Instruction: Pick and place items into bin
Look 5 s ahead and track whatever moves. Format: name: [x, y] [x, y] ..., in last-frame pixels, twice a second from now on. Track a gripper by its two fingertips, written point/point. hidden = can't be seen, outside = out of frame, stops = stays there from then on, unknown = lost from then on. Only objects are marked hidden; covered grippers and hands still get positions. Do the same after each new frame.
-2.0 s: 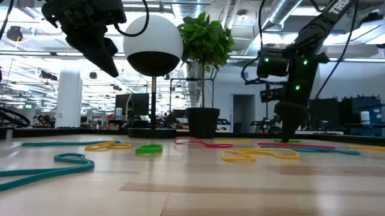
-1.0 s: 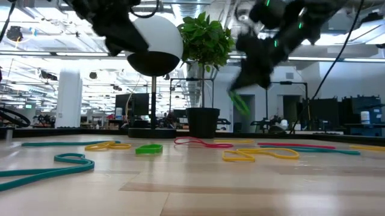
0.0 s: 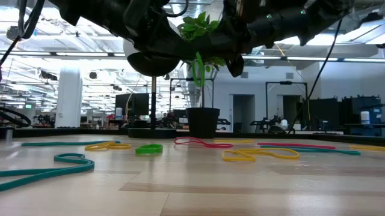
green rubber band: [199, 70] [199, 67] [200, 57] [194, 58] [189, 55] [173, 41] hidden hidden hidden hidden hidden
robot's left gripper: [193, 55]/[194, 52] [192, 57]/[194, 54] [197, 46]/[199, 43] [197, 45]/[199, 42] [198, 45]/[198, 45] [192, 39]/[192, 39] outside outside outside outside outside
robot's right gripper: [192, 50]/[192, 50] [189, 46]/[189, 46] [187, 34]/[187, 34] [187, 35]/[187, 35] [187, 33]/[188, 39] [194, 35]/[195, 48] [217, 53]/[214, 65] stops

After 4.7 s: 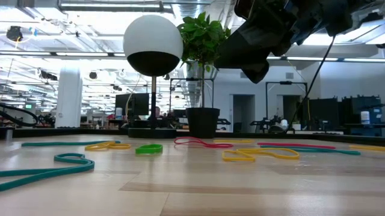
robot's left gripper: outside outside [126, 80]/[125, 80] [141, 139]/[139, 140] [145, 139]/[144, 140] [142, 148]/[141, 150] [152, 145]/[152, 146] [152, 147]/[152, 147] [154, 146]/[154, 146] [154, 145]/[154, 146] [149, 154]/[149, 155]
robot's right gripper: [218, 53]/[216, 64] [218, 53]/[216, 64] [219, 53]/[216, 64] [221, 57]/[218, 68] [224, 62]/[221, 72] [251, 105]/[250, 112] stops

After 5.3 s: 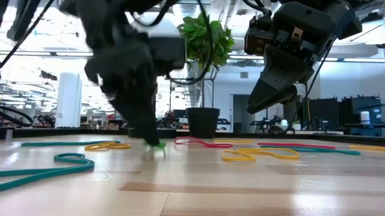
robot's left gripper: [154, 143]/[154, 143] [9, 38]/[9, 38] outside outside outside outside outside outside outside [113, 44]/[115, 44] [126, 52]/[129, 51]
robot's right gripper: [250, 105]/[249, 112] [249, 104]/[248, 111] [248, 102]/[248, 110] [247, 93]/[246, 102] [248, 92]/[247, 101] [248, 92]/[247, 101] [243, 94]/[242, 102] [236, 96]/[236, 101] [276, 103]/[277, 103] [320, 125]/[323, 123] [347, 126]/[354, 125]

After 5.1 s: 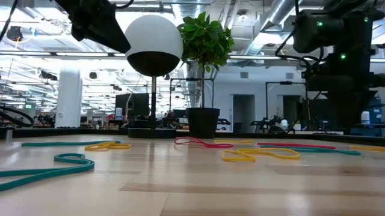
yellow rubber band: [369, 148] [369, 148] [369, 148] [369, 148] [369, 148] [370, 148] [360, 144] [250, 72] [221, 68] [218, 85] [210, 77]
robot's left gripper: [126, 51]/[129, 49] [127, 45]/[130, 42] [128, 44]/[130, 41] [128, 44]/[130, 41] [128, 44]/[130, 41] [128, 44]/[130, 41] [128, 44]/[130, 41] [130, 43]/[133, 40] [171, 42]/[174, 39] [196, 64]/[201, 62] [198, 64]/[202, 61]
robot's right gripper: [347, 127]/[353, 125] [367, 146]/[374, 144] [366, 146]/[373, 144] [367, 145]/[374, 144] [366, 145]/[373, 144] [375, 154]/[380, 151] [367, 150]/[368, 150] [248, 60]/[248, 60] [213, 50]/[213, 50] [200, 64]/[200, 64] [191, 48]/[191, 48]

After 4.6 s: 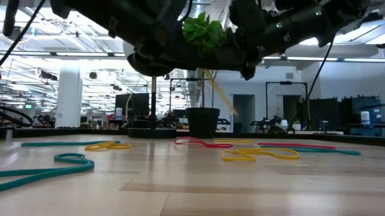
yellow rubber band: [218, 89] [208, 74] [199, 60] [189, 45] [64, 31] hidden hidden hidden hidden hidden hidden
robot's left gripper: [196, 65]/[201, 63] [198, 64]/[202, 61] [199, 63]/[200, 63] [194, 70]/[194, 70] [81, 41]/[81, 41] outside outside outside outside outside outside
robot's right gripper: [198, 65]/[198, 65] [190, 43]/[190, 43] [189, 37]/[189, 38] [195, 55]/[196, 60] [202, 71]/[203, 76] [206, 77]/[207, 82] stops

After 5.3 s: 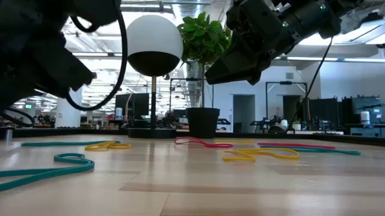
robot's left gripper: outside outside outside outside outside outside outside outside outside outside [90, 57]/[88, 60]

